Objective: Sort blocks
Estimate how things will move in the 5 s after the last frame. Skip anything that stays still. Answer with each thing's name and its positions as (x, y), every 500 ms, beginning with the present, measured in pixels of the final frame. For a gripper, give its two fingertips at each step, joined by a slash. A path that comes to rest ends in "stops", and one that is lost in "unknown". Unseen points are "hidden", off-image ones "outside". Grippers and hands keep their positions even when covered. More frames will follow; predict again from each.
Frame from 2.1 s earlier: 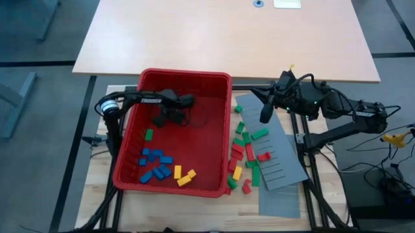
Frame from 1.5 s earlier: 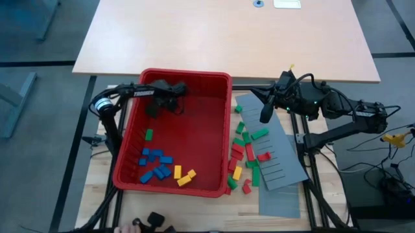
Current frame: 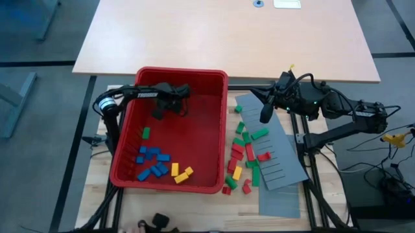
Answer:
red plastic bin: (171, 129) (170, 129) (174, 131) (186, 146) (191, 153) (191, 153) (190, 150) (189, 147) stops
green rectangular block: (146, 133) (145, 134) (148, 134) (160, 139) (165, 141) (164, 141) (163, 138) (163, 136) stops
left gripper: (156, 113)/(163, 114) (149, 113)/(157, 114) (151, 114)/(159, 115) (169, 121)/(177, 124) (176, 122)/(185, 126) (174, 118)/(184, 121) (174, 115)/(184, 118) (173, 113)/(183, 116) (174, 113)/(184, 116) (178, 113)/(188, 116) (181, 113)/(190, 116)
right gripper: (250, 90)/(251, 88) (250, 90)/(251, 88) (250, 90)/(251, 88) (245, 93)/(246, 91) (243, 94)/(244, 92) stops

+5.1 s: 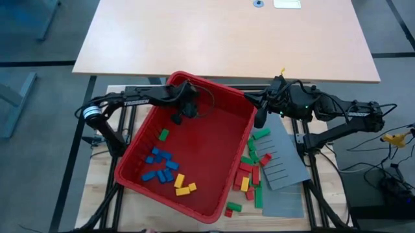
red plastic bin: (189, 146) (189, 146) (189, 146) (189, 146) (189, 146) (189, 146) (189, 146) (183, 141) (172, 133) (169, 132) (169, 132)
green rectangular block: (163, 135) (163, 135) (163, 135) (163, 135) (163, 135) (163, 135) (163, 135) (158, 133) (149, 130) (145, 131) (145, 131)
green cube: (195, 113) hidden hidden (195, 113) (195, 113) (195, 113) (195, 113) (188, 109) (176, 104) (172, 104) (172, 104)
left gripper: (181, 113)/(191, 116) (183, 113)/(191, 117) (181, 113)/(190, 117) (180, 107)/(187, 111) (174, 105)/(180, 108) (165, 108)/(171, 110) (159, 112)/(165, 115) (155, 116)/(161, 118) (149, 114)/(154, 116) (144, 114)/(150, 115) (139, 107)/(145, 109)
right gripper: (244, 96)/(244, 94) (244, 96)/(244, 95) (244, 96)/(244, 95) (241, 97)/(242, 95) (230, 98)/(230, 96) (213, 98)/(213, 96) (202, 104)/(202, 103) (200, 109)/(200, 107) (200, 109)/(200, 107) (202, 108)/(202, 106) (216, 103)/(216, 101)

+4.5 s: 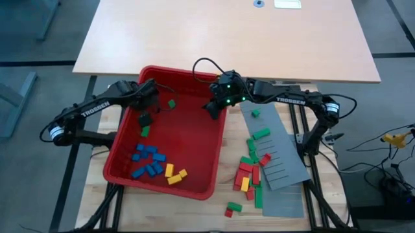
red plastic bin: (169, 132) (169, 132) (169, 132) (169, 132) (169, 132) (169, 132) (174, 139) (171, 129) (173, 126) (175, 122) (176, 123)
green rectangular block: (145, 131) (145, 131) (145, 131) (145, 131) (145, 131) (145, 131) (152, 131) (145, 122) (148, 118) (151, 115) (161, 118)
green cube: (172, 104) (172, 104) (172, 104) (172, 104) (172, 104) (172, 104) (182, 107) (174, 97) (175, 94) (175, 90) (178, 90)
left gripper: (144, 114)/(150, 115) (139, 107)/(145, 109) (135, 107)/(143, 107) (133, 111)/(144, 111) (132, 115)/(144, 115) (132, 116)/(144, 116) (140, 115)/(143, 115) (134, 103)/(137, 104) (137, 98)/(140, 99) (137, 94)/(140, 95) (139, 94)/(141, 94)
right gripper: (202, 108)/(202, 106) (216, 103)/(216, 101) (225, 104)/(227, 93) (227, 108)/(231, 91) (225, 111)/(232, 94) (224, 111)/(232, 95) (230, 109)/(236, 104) stops

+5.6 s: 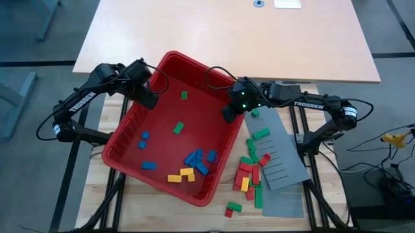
red plastic bin: (177, 128) (177, 137) (179, 139) (180, 139) (180, 139) (181, 137) (182, 135) (184, 133) (188, 131) stops
green rectangular block: (178, 127) (181, 136) (182, 137) (182, 137) (182, 137) (184, 137) (185, 136) (187, 135) (190, 134) stops
green cube: (184, 95) (188, 104) (189, 106) (189, 106) (189, 106) (188, 106) (187, 105) stops
left gripper: (143, 96)/(145, 97) (142, 102)/(148, 104) (141, 103)/(151, 106) (141, 102)/(151, 105) (141, 100)/(151, 103) (141, 103)/(150, 105) (141, 107)/(150, 109) (141, 112)/(149, 113) (141, 111)/(149, 112) (140, 111)/(148, 112) (139, 113)/(147, 115)
right gripper: (232, 109)/(238, 107) (231, 108)/(237, 102) (239, 108)/(243, 96) (248, 108)/(250, 95) (252, 109)/(254, 96) (250, 106)/(253, 94) (247, 103)/(250, 91) (243, 100)/(248, 89) (239, 97)/(244, 83) (241, 95)/(247, 79) (242, 94)/(248, 80)

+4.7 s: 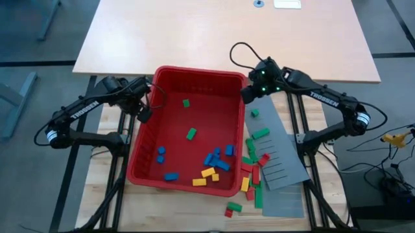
green rectangular block: (191, 133) (189, 133) (188, 133) (185, 134) (184, 135) (184, 135) (183, 135) (183, 135) (183, 135) (183, 136) (188, 128)
green cube: (186, 103) (183, 103) (180, 104) (175, 105) (173, 105) (173, 105) hidden hidden hidden hidden hidden
left gripper: (139, 111)/(148, 113) (138, 115)/(146, 116) (137, 118)/(144, 120) (135, 118)/(142, 119) (145, 111)/(151, 111) (165, 114)/(172, 111) (178, 129)/(188, 127) (178, 134)/(190, 137) (178, 134)/(189, 137) (180, 134)/(188, 137) (185, 128)/(191, 128)
right gripper: (244, 95)/(250, 79) (241, 94)/(246, 80) (237, 93)/(243, 81) (234, 92)/(240, 81) (236, 89)/(240, 82) (241, 85)/(243, 82) (244, 83)/(244, 81) (243, 85)/(243, 82) (242, 86)/(242, 84) stops

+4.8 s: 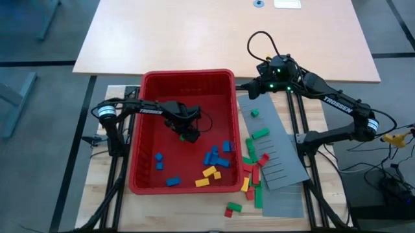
green rectangular block: (184, 136) (194, 116) (201, 100) (206, 101) (206, 103) (207, 105) (211, 107) (211, 108) (212, 108) hidden hidden
left gripper: (181, 135)/(187, 137) (192, 118)/(196, 115) (202, 103)/(202, 98) (207, 104)/(207, 99) (207, 106)/(207, 101) (208, 108)/(208, 103) (211, 110)/(211, 105) (211, 111)/(211, 104) (211, 115)/(210, 102) (207, 119)/(206, 106) (202, 123)/(201, 111)
right gripper: (241, 87)/(241, 85) (236, 87)/(237, 84) (225, 87)/(226, 83) (211, 99)/(212, 93) (206, 101)/(207, 96) (205, 102)/(206, 97) (202, 104)/(202, 99) (202, 104)/(202, 99) (203, 105)/(203, 101) (216, 111)/(218, 107) (233, 118)/(236, 115)

